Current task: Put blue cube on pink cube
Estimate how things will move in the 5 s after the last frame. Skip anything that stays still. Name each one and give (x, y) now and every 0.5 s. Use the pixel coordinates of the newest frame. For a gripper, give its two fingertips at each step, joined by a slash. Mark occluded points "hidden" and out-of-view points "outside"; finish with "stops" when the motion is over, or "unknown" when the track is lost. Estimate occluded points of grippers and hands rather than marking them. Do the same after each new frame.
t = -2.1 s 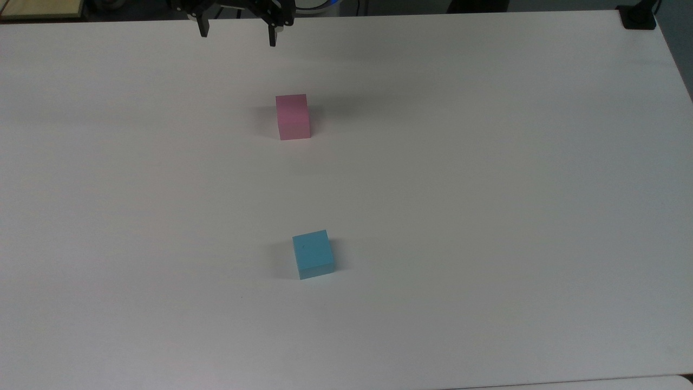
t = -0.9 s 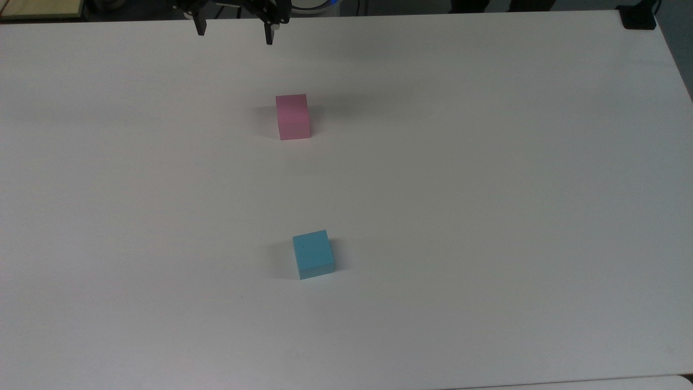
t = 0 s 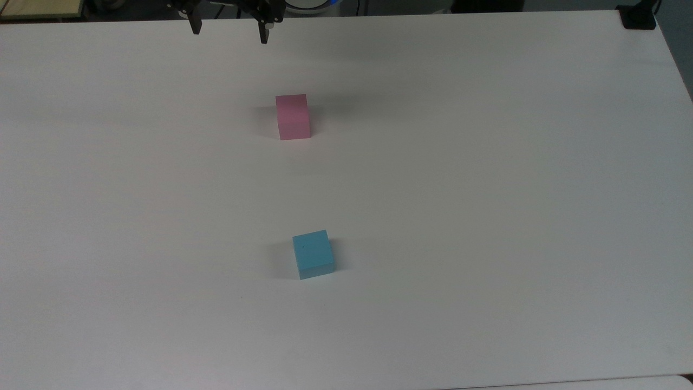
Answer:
blue cube: (314, 255) (314, 255) (314, 255) (314, 255) (314, 255) (314, 255) (314, 255) (314, 255) (317, 255) (307, 251) (286, 221)
gripper: (200, 30)/(262, 38) (200, 30)/(262, 38) (203, 47)/(264, 53) (228, 118)/(290, 120) (277, 186)/(335, 182) (280, 219)/(334, 215) (288, 239)/(339, 234) (292, 253)/(341, 248) (300, 257)/(334, 253) (291, 260)/(322, 257) (267, 223)/(304, 221)

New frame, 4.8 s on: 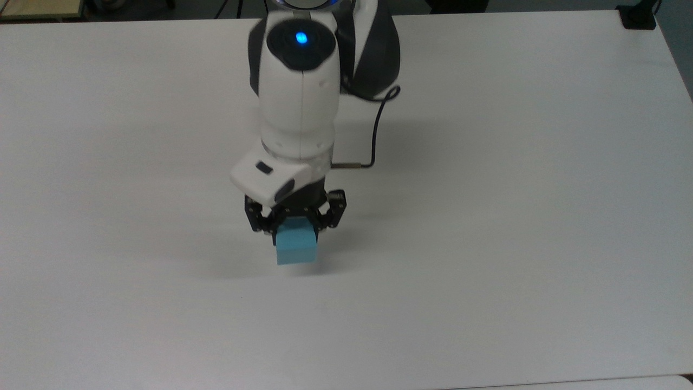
blue cube: (296, 238) (266, 185) (259, 138) (278, 45) (295, 6) (301, 24) (298, 59) (284, 88) (283, 95) stops
gripper: (278, 241)/(312, 239) (243, 185)/(284, 185) (237, 151)/(278, 152) (259, 37)/(298, 36) outside (283, 27)/(317, 25) (282, 66)/(314, 64) (270, 92)/(299, 92) (267, 98)/(298, 98) (264, 100)/(307, 99) (248, 80)/(299, 81)

